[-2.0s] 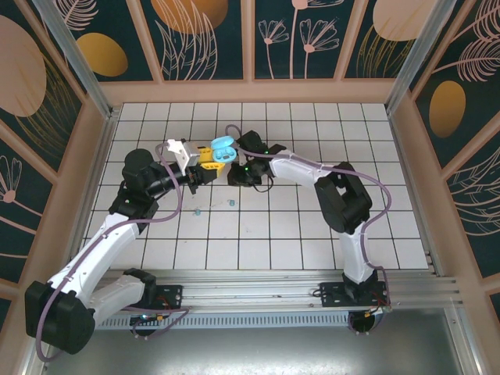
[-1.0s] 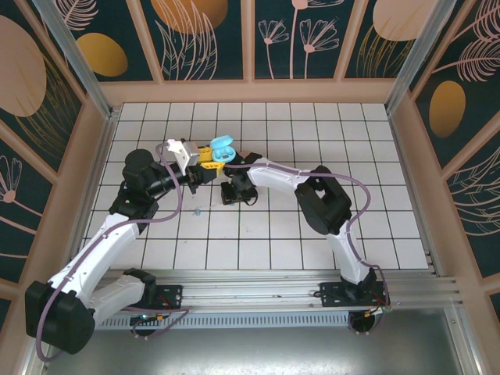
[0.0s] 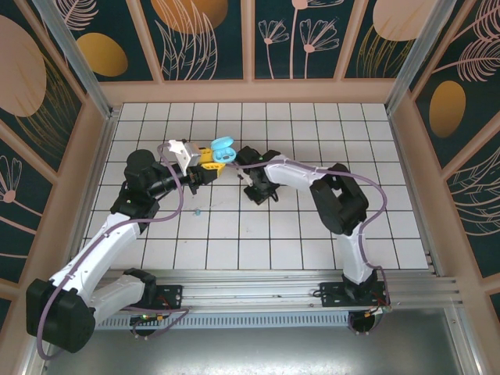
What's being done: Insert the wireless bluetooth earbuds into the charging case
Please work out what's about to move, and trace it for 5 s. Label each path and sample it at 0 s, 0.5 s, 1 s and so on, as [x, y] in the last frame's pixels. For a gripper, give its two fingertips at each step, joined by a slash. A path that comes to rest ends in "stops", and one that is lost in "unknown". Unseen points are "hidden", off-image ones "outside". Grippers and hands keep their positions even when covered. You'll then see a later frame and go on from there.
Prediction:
robot's right gripper: [260, 199]/[263, 197] [274, 187]/[285, 179] [268, 185]/[277, 188] [266, 188]/[273, 193] [267, 191]/[274, 194] [266, 190]/[273, 194] [267, 190]/[274, 192] [270, 189]/[273, 190] [278, 160]/[279, 160] [255, 150]/[256, 150] [244, 153]/[245, 152]

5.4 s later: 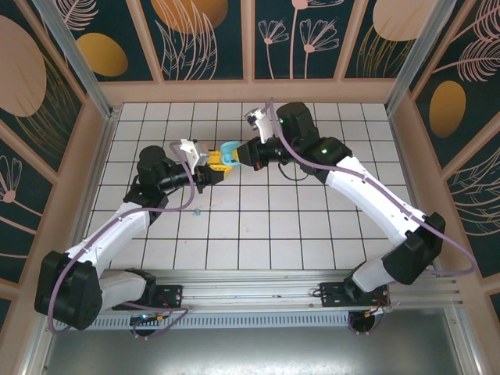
robot's right gripper: [235, 153]/[236, 152] [236, 157]/[237, 157] [233, 159]/[238, 156] [233, 157]/[240, 153] [233, 155]/[242, 150] [237, 140]/[246, 138] [232, 144]/[241, 144] [232, 151]/[241, 150] [233, 148]/[238, 148] [231, 148]/[235, 147] [234, 153]/[237, 151]

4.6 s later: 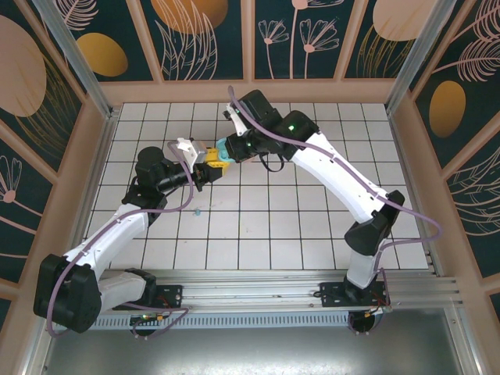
blue charging case: [228, 150] [229, 152] [230, 153] [228, 152] [224, 145] [216, 141] [208, 138] [210, 141] stops
small blue earbud: hidden hidden hidden [232, 155] [229, 147] [221, 142] [212, 141] hidden hidden hidden hidden
robot's left gripper: [224, 155]/[227, 162] [225, 158]/[229, 165] [226, 159]/[229, 165] [224, 157]/[227, 163] [220, 151]/[224, 158] [212, 148]/[218, 153] [205, 146]/[211, 150] [207, 148]/[214, 152] stops
robot's right gripper: [232, 149]/[236, 147] [234, 154]/[237, 152] [229, 160]/[239, 152] [233, 142]/[247, 138] [240, 146]/[247, 148] [237, 136]/[244, 140] [219, 132]/[227, 135] [214, 136]/[222, 139] stops

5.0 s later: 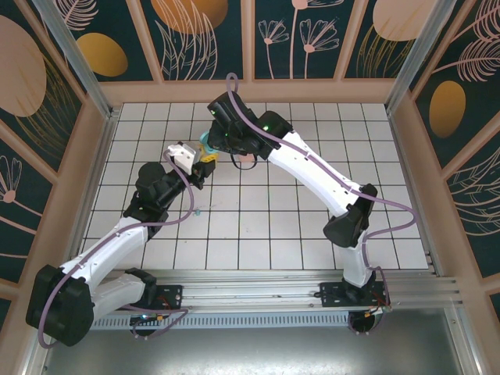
blue charging case: [211, 142] [219, 150] [225, 155] [230, 157] [233, 159] [234, 159] [234, 159] [234, 158] [234, 158] [234, 155] [233, 152]
small blue earbud: hidden hidden hidden [235, 159] [237, 160] [238, 161] [237, 161] [250, 165] [310, 188] hidden hidden
robot's left gripper: [208, 148]/[215, 153] [212, 154]/[218, 159] [221, 161]/[226, 167] [225, 162]/[229, 169] [229, 163]/[232, 170] [230, 164]/[233, 171] [229, 163]/[232, 171] [229, 163]/[232, 171] [229, 163]/[232, 170] [229, 160]/[232, 167] [227, 156]/[232, 162]
robot's right gripper: [215, 139]/[221, 141] [222, 144]/[223, 145] [233, 152]/[234, 152] [237, 155]/[237, 155] [240, 157]/[240, 157] [239, 159]/[245, 157] [238, 154]/[248, 151] [236, 155]/[246, 153] [239, 156]/[243, 156] [263, 149]/[267, 149] [275, 131]/[284, 132]

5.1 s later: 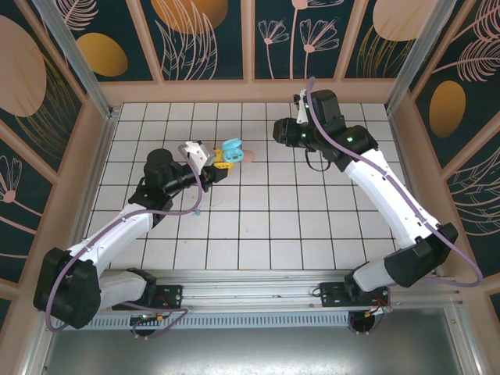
small blue earbud: hidden [376, 175] [376, 175] [376, 175] [376, 175] hidden [331, 179] [292, 185] [285, 185] stops
robot's right gripper: [277, 130]/[287, 131] [354, 133]/[365, 141] [383, 174]/[389, 182] [379, 170]/[385, 178] [376, 171]/[381, 177] [371, 171]/[373, 173] [328, 174]/[330, 175] [291, 182]/[294, 184] [289, 171]/[294, 174] [289, 187]/[294, 189] [287, 182]/[293, 184]

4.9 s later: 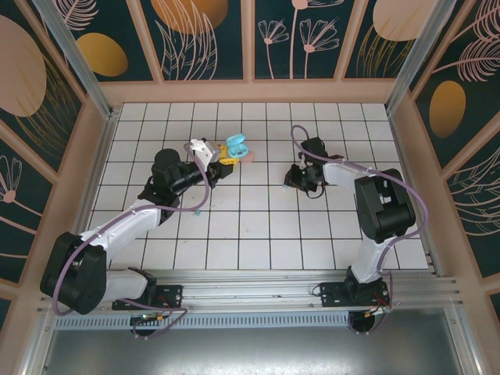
robot's right gripper: [287, 183]/[293, 185] [283, 183]/[289, 185] [284, 184]/[286, 184] [287, 170]/[288, 170] [267, 134]/[268, 134] [250, 136]/[251, 136] [248, 141]/[249, 140] [248, 146]/[249, 145] [246, 149]/[249, 148] [244, 151]/[248, 148] [242, 150]/[247, 147]

